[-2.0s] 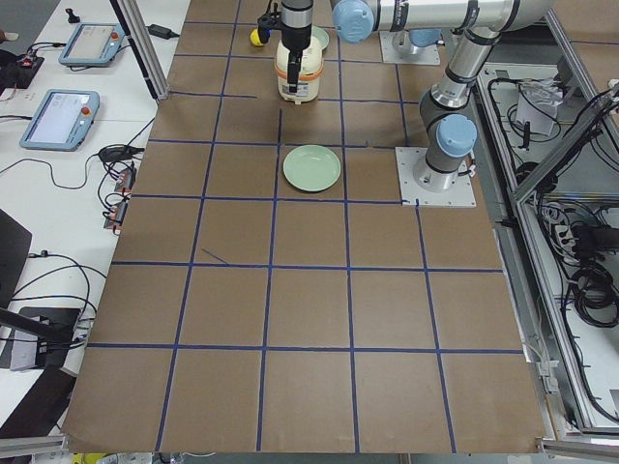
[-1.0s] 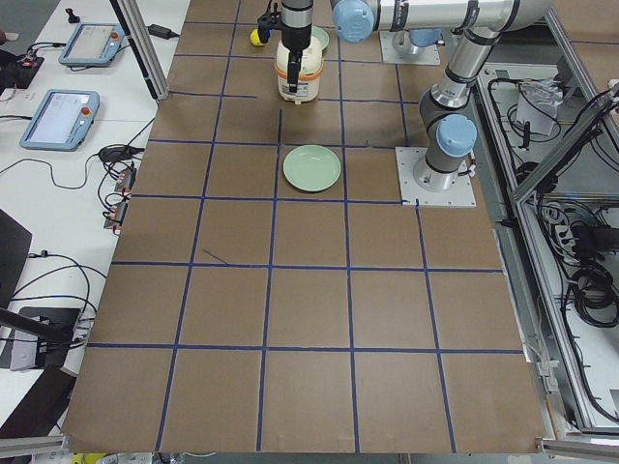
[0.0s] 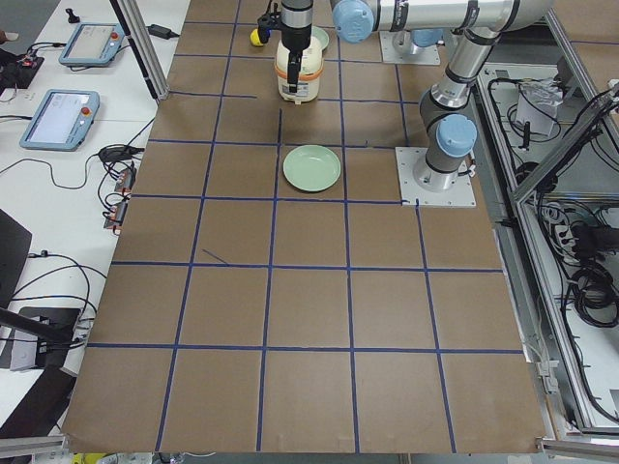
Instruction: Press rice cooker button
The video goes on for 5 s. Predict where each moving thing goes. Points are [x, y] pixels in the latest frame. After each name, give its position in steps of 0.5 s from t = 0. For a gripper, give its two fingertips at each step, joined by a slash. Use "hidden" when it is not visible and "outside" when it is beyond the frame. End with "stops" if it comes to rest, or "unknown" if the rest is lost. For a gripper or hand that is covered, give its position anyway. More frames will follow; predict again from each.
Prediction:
robot's right gripper: outside [298, 2]/[298, 2] [302, 18]/[302, 18] [301, 28]/[301, 27] [299, 32]/[299, 32] [299, 34]/[299, 34] stops

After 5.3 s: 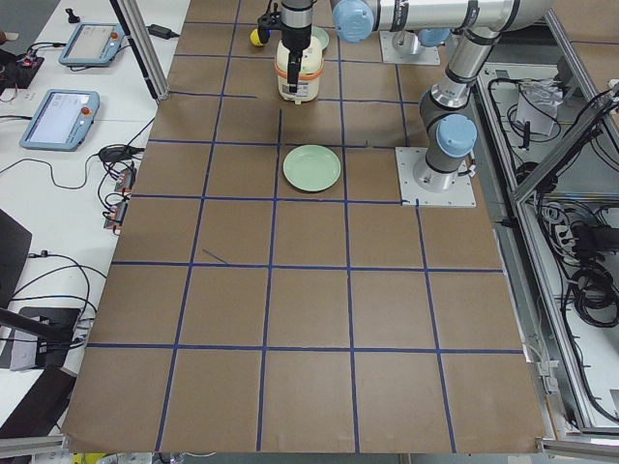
white rice cooker lid: [299, 54] [299, 54] [299, 51] [298, 46] stops
robot's right gripper: [300, 38]/[300, 38] [300, 38]/[300, 38] [298, 36]/[298, 36] [294, 26]/[294, 24] [289, 0]/outside outside outside outside outside stops

